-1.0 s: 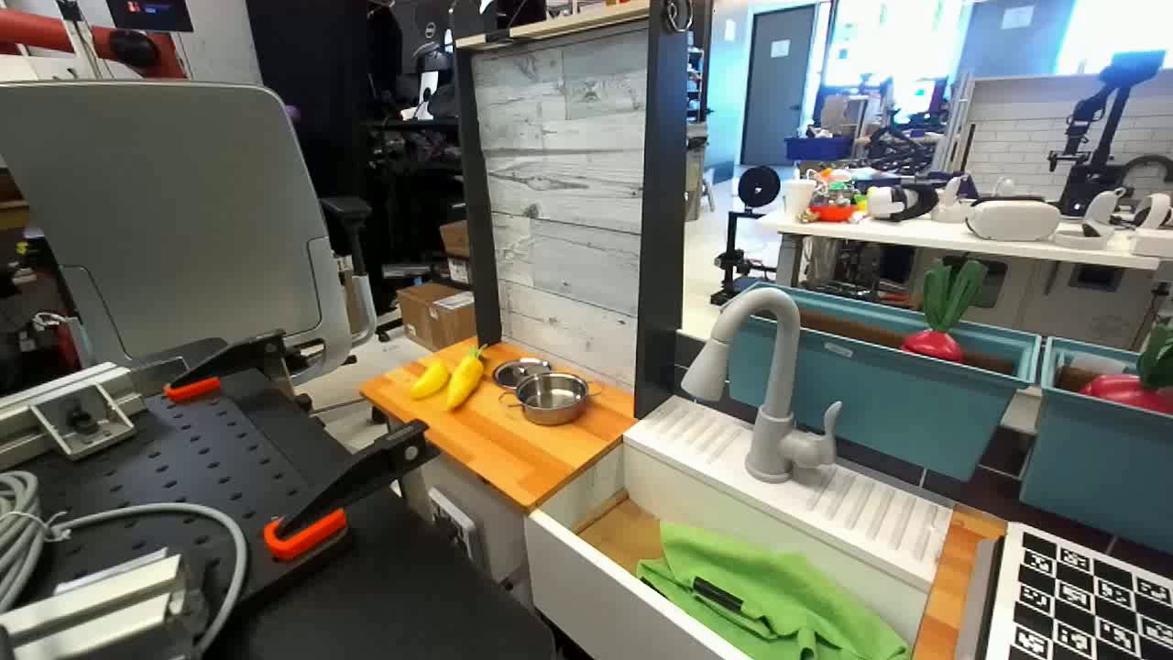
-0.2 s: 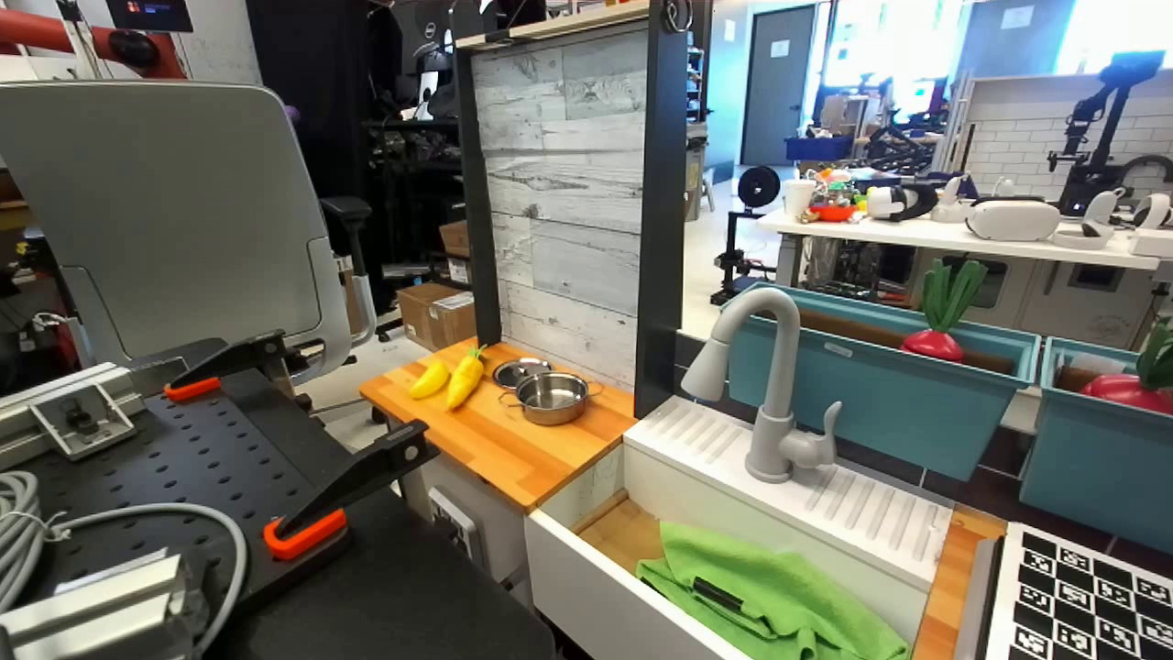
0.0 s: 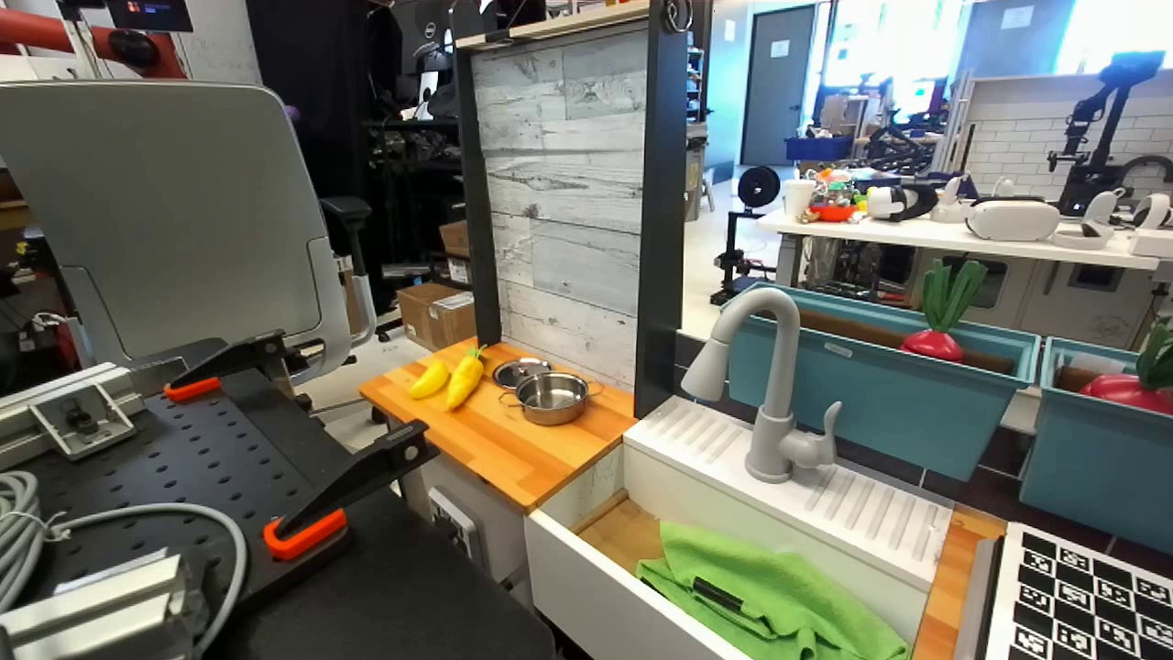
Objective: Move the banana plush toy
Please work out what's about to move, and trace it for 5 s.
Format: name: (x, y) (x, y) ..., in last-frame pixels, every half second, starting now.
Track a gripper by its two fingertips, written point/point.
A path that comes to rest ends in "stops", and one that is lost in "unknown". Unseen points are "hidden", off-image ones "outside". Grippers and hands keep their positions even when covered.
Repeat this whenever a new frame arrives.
gripper: (94, 3)/outside (178, 97)/(186, 89) (270, 153)/(274, 149) (347, 209)/(344, 202) (386, 267)/(380, 255) (413, 321)/(404, 306) (427, 355)/(416, 340) (430, 376)/(418, 361) (435, 384)/(423, 372) (435, 378)/(430, 374) (437, 373)/(433, 369)

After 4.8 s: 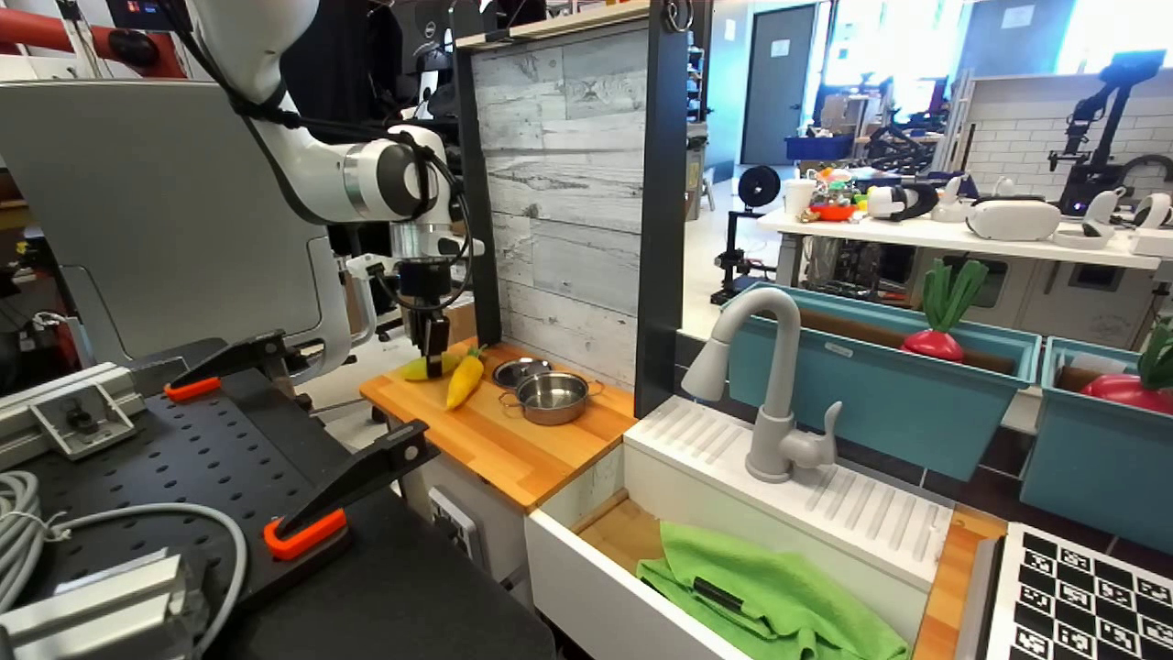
yellow banana plush toy: (427, 367) (435, 365) (444, 364) (464, 363) (488, 368) (486, 406) (489, 423) (497, 424) (506, 422) stops
gripper: (436, 375)/(432, 372) (435, 365)/(431, 361) (435, 371)/(435, 364) (463, 371)/(466, 361) (476, 381)/(482, 371) (471, 419)/(480, 409) (467, 439)/(477, 429) (482, 430)/(492, 421) (490, 433)/(500, 425) (490, 435)/(503, 424) (483, 432)/(514, 407)

